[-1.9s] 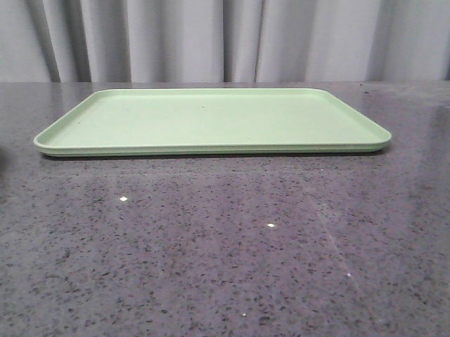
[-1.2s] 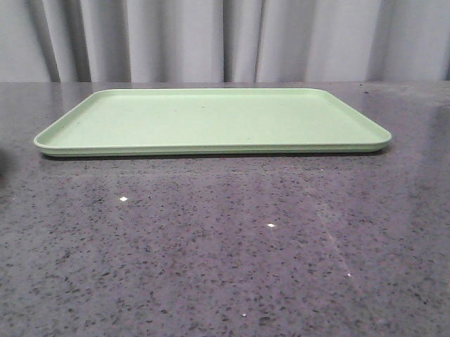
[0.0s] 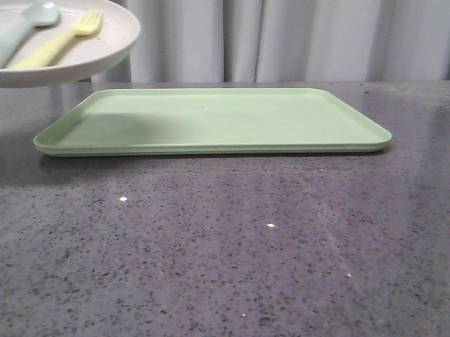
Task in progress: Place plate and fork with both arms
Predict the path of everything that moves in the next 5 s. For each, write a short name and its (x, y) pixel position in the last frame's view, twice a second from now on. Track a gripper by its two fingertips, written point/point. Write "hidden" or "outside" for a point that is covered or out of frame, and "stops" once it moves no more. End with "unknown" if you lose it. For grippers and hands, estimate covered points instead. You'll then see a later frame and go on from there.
pale pink plate: (44, 41) (109, 70) (174, 98) (176, 110) stops
yellow plastic fork: (58, 43) (129, 72) (200, 100) (203, 110) stops
light blue spoon: (20, 34) (94, 66) (167, 98) (170, 109) stops
robot's left gripper: outside (86, 76)/(88, 75) (111, 104)/(113, 103) (108, 111)/(120, 104) (95, 88)/(117, 76) (1, 16)/(28, 4) outside outside stops
robot's right gripper: outside outside outside outside outside outside outside outside (245, 36)/(282, 40) (205, 101)/(241, 104) (204, 131)/(239, 134)

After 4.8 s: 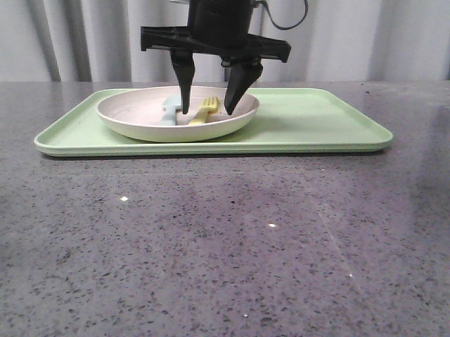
yellow plastic fork: (204, 113) (207, 113) (225, 84) (262, 45) (303, 55) (317, 85) (304, 118) (300, 124) stops
robot's right gripper: (204, 119)/(239, 122) (214, 131)/(227, 132) (218, 122)/(225, 122) (284, 42)/(291, 42) (314, 61)/(321, 61) (327, 102)/(335, 101) (317, 102)/(344, 100) (342, 87)/(372, 86) (422, 66)/outside outside outside

